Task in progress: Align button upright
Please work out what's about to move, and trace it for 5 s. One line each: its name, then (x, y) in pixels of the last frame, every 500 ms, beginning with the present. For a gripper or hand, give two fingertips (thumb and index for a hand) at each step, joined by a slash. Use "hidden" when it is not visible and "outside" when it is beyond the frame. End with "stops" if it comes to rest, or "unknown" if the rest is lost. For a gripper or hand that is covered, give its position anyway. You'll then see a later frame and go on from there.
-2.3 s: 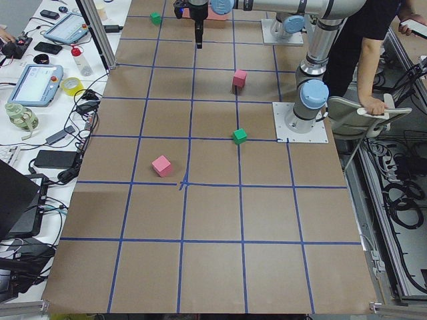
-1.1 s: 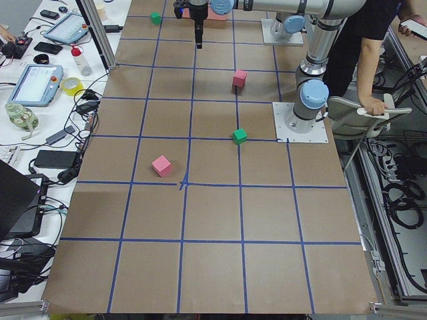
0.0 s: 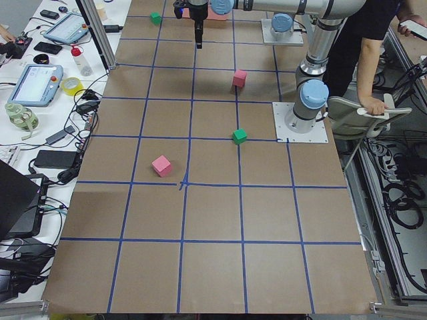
hand of standing person on the left: (388, 107)/(383, 114) (388, 107)/(383, 114) (388, 107)/(383, 114) (388, 107)/(383, 114) (388, 107)/(383, 113) (374, 100)/(373, 109) (371, 99)/(370, 108) (372, 99)/(369, 109) (371, 100)/(369, 109) (371, 100)/(368, 109) (369, 93)/(367, 101)
hand of standing person on the right: (426, 25)/(407, 35) (426, 25)/(407, 35) (426, 24)/(408, 35) (426, 24)/(409, 35) (426, 14)/(411, 28) (425, 4)/(415, 10) (424, 2)/(416, 6) (424, 2)/(415, 6) (423, 2)/(414, 5) (422, 2)/(414, 5) outside
robot's right gripper: outside outside outside (204, 8)/outside (205, 11)/(208, 4) (206, 10)/(208, 7) (204, 4)/(206, 0) outside (188, 3)/outside (182, 32)/(184, 27) (181, 57)/(183, 53)

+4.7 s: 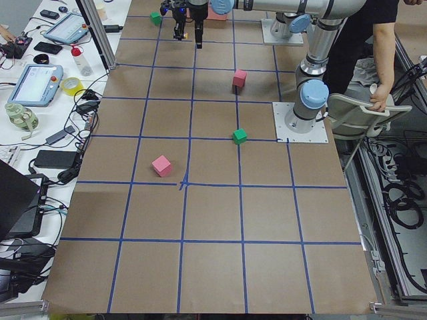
yellow-capped push button: (180, 36) (180, 47) (180, 57) (179, 68) stops
hand of standing person on the left: (371, 100)/(368, 109) (368, 90)/(367, 97) (364, 79)/(366, 85) (361, 69)/(364, 74) (359, 57)/(363, 61) (356, 45)/(361, 49) (352, 47)/(356, 52) (347, 52)/(352, 58) (347, 55)/(350, 61) (354, 53)/(356, 59) (353, 54)/(355, 60)
robot's right gripper: (182, 41)/(184, 36) (180, 62)/(183, 57) (181, 69)/(184, 65) (182, 71)/(184, 66) (180, 66)/(184, 57) (182, 44)/(188, 34) (191, 8)/outside outside outside outside outside

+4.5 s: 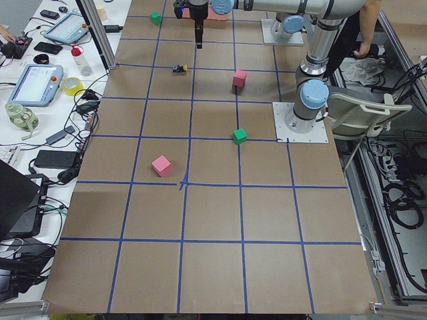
robot's left gripper: (200, 49)/(200, 36) (200, 49)/(200, 36) (199, 50)/(200, 37) (191, 56)/(192, 44) (192, 59)/(192, 47) (194, 68)/(194, 57) (188, 75)/(187, 64) (185, 75)/(185, 64) (187, 74)/(187, 64) (183, 68)/(184, 63) (181, 66)/(181, 61)

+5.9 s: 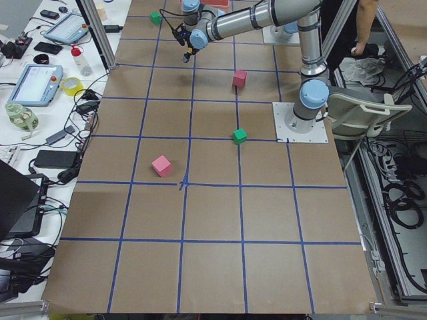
yellow-capped push button: (187, 56) hidden hidden hidden hidden hidden hidden (195, 63) stops
hand of standing person on the left: (352, 50)/(352, 55) (355, 47)/(356, 52) (358, 44)/(360, 50) (358, 40)/(361, 46) (350, 36)/(352, 42) stops
robot's left gripper: (194, 54)/(191, 49) (202, 54)/(197, 50) (202, 55)/(197, 51) (202, 56)/(196, 53) (202, 59)/(194, 55) (196, 50)/(183, 42) (194, 41)/(182, 30) (204, 37)/(200, 24) (214, 40)/(213, 28) (200, 42)/(201, 30) (198, 43)/(198, 29)

